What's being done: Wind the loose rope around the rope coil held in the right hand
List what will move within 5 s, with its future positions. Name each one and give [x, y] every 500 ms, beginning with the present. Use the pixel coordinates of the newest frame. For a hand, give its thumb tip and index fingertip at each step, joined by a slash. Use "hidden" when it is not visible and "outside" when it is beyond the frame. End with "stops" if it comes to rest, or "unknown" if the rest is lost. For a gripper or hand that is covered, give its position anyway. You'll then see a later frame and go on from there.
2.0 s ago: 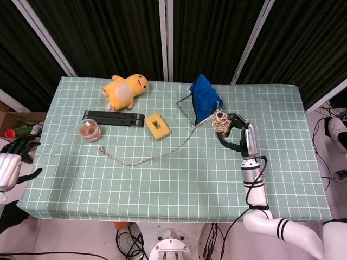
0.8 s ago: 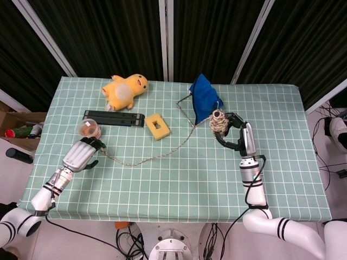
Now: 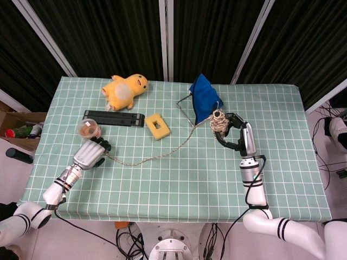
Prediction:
beige rope coil with loose tail: [217, 123] [217, 123] [218, 122] [220, 122] [223, 121] [224, 121] [203, 116] [169, 120] [156, 130] [157, 143] [166, 149]
left robot hand: [104, 159]/[110, 150] [105, 158]/[108, 152] [105, 157]/[107, 153] [106, 157]/[107, 154] [106, 155]/[108, 152] [105, 149]/[107, 146] [103, 145]/[105, 142] [121, 135]/[124, 131] [149, 110]/[151, 105] [157, 83]/[160, 78] [134, 72]/[136, 67]
right robot hand: [216, 133]/[222, 116] [217, 133]/[223, 116] [217, 132]/[224, 116] [219, 132]/[226, 115] [222, 132]/[229, 115] [223, 131]/[230, 114] [203, 125]/[210, 108] [172, 128]/[175, 110] [160, 138]/[159, 119] [159, 151]/[159, 133] [169, 158]/[169, 138]

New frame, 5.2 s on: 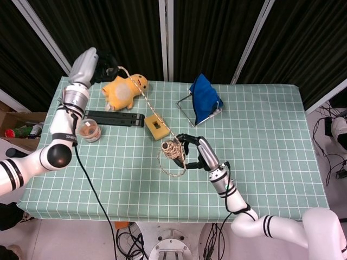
beige rope coil with loose tail: [171, 148] [195, 136] [202, 123] [199, 111] [186, 112] [166, 129] [162, 148] [153, 152] [162, 151] [178, 138] [187, 130]
left robot hand: [117, 71]/[118, 67] [93, 85]/[94, 80] [80, 92]/[81, 88] [82, 107]/[84, 103] [112, 130]/[114, 126] [162, 150]/[165, 147] [195, 141]/[198, 138] [179, 107]/[181, 103] [138, 90]/[140, 85] [114, 100]/[116, 96] [111, 111]/[113, 107]
right robot hand: [176, 160]/[176, 139] [198, 150]/[200, 127] [204, 135]/[210, 116] [200, 121]/[207, 105] [188, 122]/[193, 106] [169, 140]/[169, 122] [164, 152]/[163, 135] [157, 163]/[154, 142] [168, 165]/[166, 141] [181, 151]/[183, 128] [191, 143]/[193, 121]

